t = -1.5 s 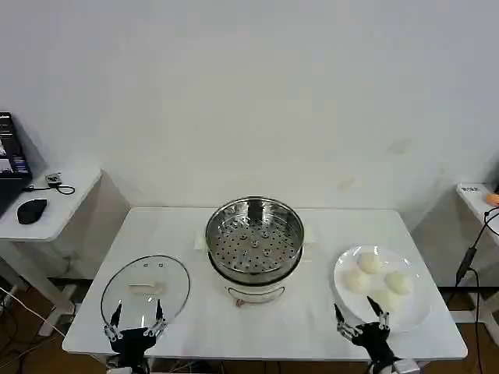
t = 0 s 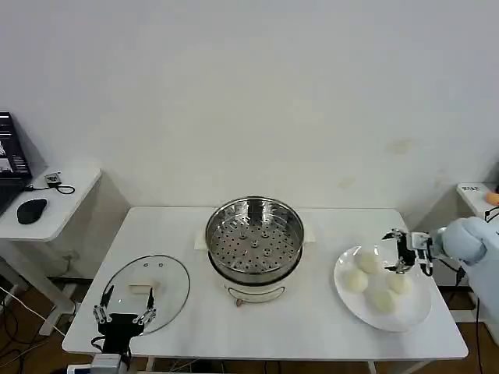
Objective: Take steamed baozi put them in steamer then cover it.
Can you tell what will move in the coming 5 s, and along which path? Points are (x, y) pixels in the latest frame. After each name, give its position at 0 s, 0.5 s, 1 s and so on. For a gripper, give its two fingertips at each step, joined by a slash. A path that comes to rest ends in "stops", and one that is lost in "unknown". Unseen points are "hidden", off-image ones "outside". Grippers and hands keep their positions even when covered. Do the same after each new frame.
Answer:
white baozi: (370, 263) (370, 263) (370, 263) (370, 261) (367, 235) (328, 188) (267, 197) (252, 211) (251, 216) stops
robot's left gripper: (119, 282)/(153, 285) (115, 282)/(149, 285) (113, 282)/(147, 285) (111, 282)/(145, 285) (108, 279)/(142, 283) (99, 278)/(134, 281) (92, 281)/(128, 283) (87, 281)/(123, 283) (83, 281)/(120, 283) (82, 279)/(119, 280) (88, 276)/(125, 278)
robot's right gripper: (381, 271)/(377, 247) (374, 274)/(369, 251) (369, 275)/(364, 255) (372, 271)/(366, 252) (364, 230)/(359, 211) (305, 201)/(296, 181) (262, 215)/(248, 199) (257, 225)/(241, 211) (258, 228)/(240, 217) (260, 229)/(239, 217) (269, 211)/(250, 194)

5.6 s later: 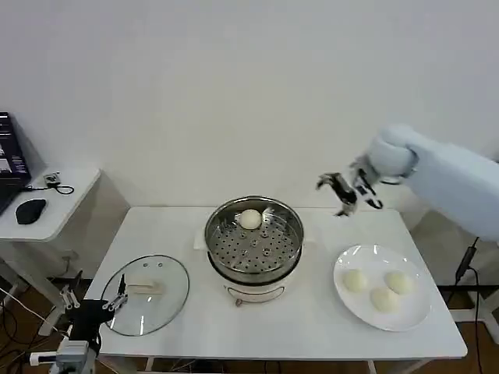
white baozi: (356, 280) (356, 280) (356, 280) (356, 280) (351, 253) (346, 226) (291, 209) (245, 218) (231, 233) (230, 237) (229, 239)
robot's left gripper: (88, 267)/(125, 270) (88, 265)/(124, 269) (82, 268)/(119, 271) (81, 267)/(118, 270) (83, 267)/(120, 270) (82, 265)/(119, 268) (78, 265)/(116, 267) (73, 264)/(111, 266) (73, 264)/(111, 266) (73, 264)/(111, 266) (76, 262)/(114, 264)
robot's right gripper: (346, 231)/(333, 208) (366, 277)/(356, 252) (366, 293)/(357, 269) (356, 294)/(349, 273) (355, 286)/(349, 267) (344, 235)/(339, 215) (278, 213)/(274, 192) (235, 239)/(233, 219) (228, 249)/(226, 229) (227, 252)/(225, 229) (240, 236)/(237, 211)

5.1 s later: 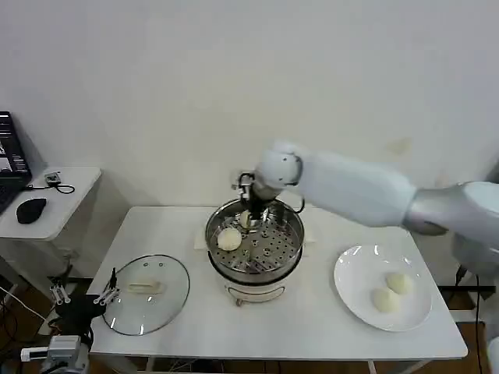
white baozi: (384, 300) (384, 300) (384, 300) (384, 300) (384, 300) (384, 297) (376, 269) (353, 227) (296, 204) (256, 232) (249, 254)
robot's left gripper: (78, 262)/(115, 264) (84, 261)/(121, 264) (86, 262)/(123, 266) (87, 266)/(124, 269) (84, 267)/(121, 270) (85, 267)/(121, 270) (85, 265)/(121, 269) (80, 265)/(117, 268) (72, 267)/(110, 270) (68, 269)/(106, 271) (66, 271)/(104, 273)
robot's right gripper: (249, 230)/(246, 205) (326, 240)/(319, 214) (379, 282)/(369, 257) (394, 310)/(382, 284) (388, 315)/(378, 290) (384, 312)/(376, 291) (382, 288)/(374, 266) (348, 233)/(341, 212) (285, 220)/(274, 199) (259, 252)/(243, 235) (257, 269)/(239, 254)

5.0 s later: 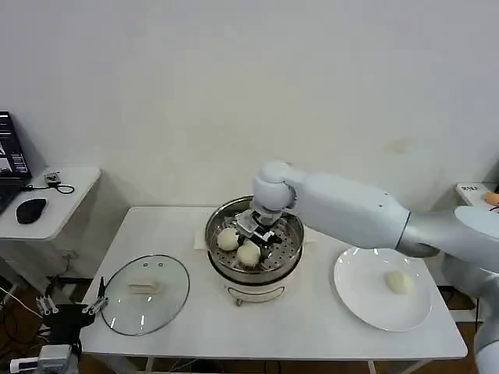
white baozi: (398, 282) (398, 282) (398, 282) (398, 282) (398, 282) (398, 282) (398, 282) (398, 282) (398, 268) (374, 224) (310, 201)
robot's left gripper: (66, 271)/(104, 273) (66, 270)/(105, 272) (68, 268)/(106, 270) (80, 261)/(117, 265) (94, 258)/(129, 263) (94, 259)/(129, 264) (89, 262)/(125, 266) (89, 263)/(124, 267) (89, 263)/(125, 267) (89, 261)/(124, 265) (85, 261)/(121, 265)
robot's right gripper: (257, 269)/(239, 254) (263, 275)/(241, 259) (260, 250)/(242, 230) (311, 221)/(300, 196) (387, 260)/(379, 235) (412, 295)/(404, 269) (406, 296)/(400, 272) (399, 295)/(394, 275) (402, 288)/(398, 269) (371, 232)/(368, 212) (300, 210)/(297, 189)

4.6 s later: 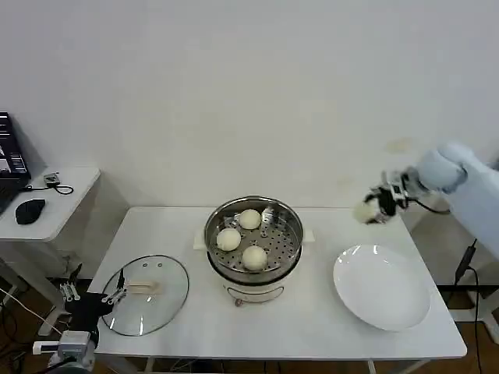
white baozi: (365, 211) (296, 199) (273, 219) (275, 232) (276, 235) stops
robot's left gripper: (88, 260)/(124, 265) (84, 261)/(120, 265) (81, 262)/(117, 265) (79, 262)/(116, 265) (77, 262)/(114, 265) (79, 261)/(115, 264) (84, 263)/(120, 266) (92, 267)/(126, 273) (117, 274)/(140, 288) (140, 279)/(149, 296) (142, 272)/(148, 289)
robot's right gripper: (359, 221)/(356, 201) (289, 213)/(286, 193) (273, 234)/(272, 214) (274, 245)/(273, 225) (275, 248)/(274, 225) (273, 233)/(273, 208) (272, 199)/(281, 173) (312, 189)/(337, 172) (365, 235)/(395, 228) (382, 255)/(415, 250) (387, 264)/(420, 259)

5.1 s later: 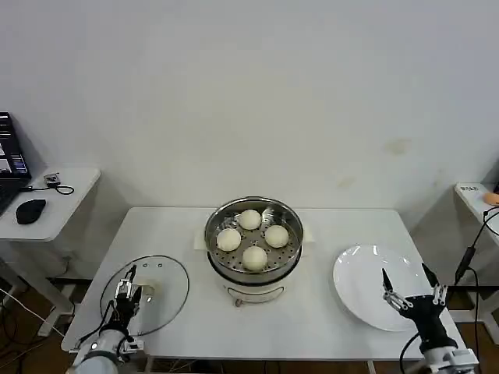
round glass lid: (145, 295) (145, 295) (141, 291) (137, 283) (135, 252) (158, 227) (213, 216) (247, 221) (248, 224) (251, 230) (253, 232)
robot's left gripper: (141, 269)/(146, 287) (141, 260)/(145, 278) (145, 267)/(145, 267) (139, 260)/(139, 260) (128, 228)/(128, 228) (149, 200)/(149, 200) (206, 187)/(206, 187) (245, 193)/(245, 193) (249, 196)/(249, 196) (252, 201)/(252, 201) (255, 204)/(255, 204)
robot's right gripper: (387, 265)/(420, 261) (386, 270)/(419, 266) (386, 271)/(420, 267) (382, 271)/(415, 267) (370, 272)/(402, 266) (363, 274)/(394, 268) (357, 276)/(387, 271) (350, 279)/(379, 273) (346, 280)/(374, 274) (343, 281)/(372, 275) (341, 282)/(369, 276)

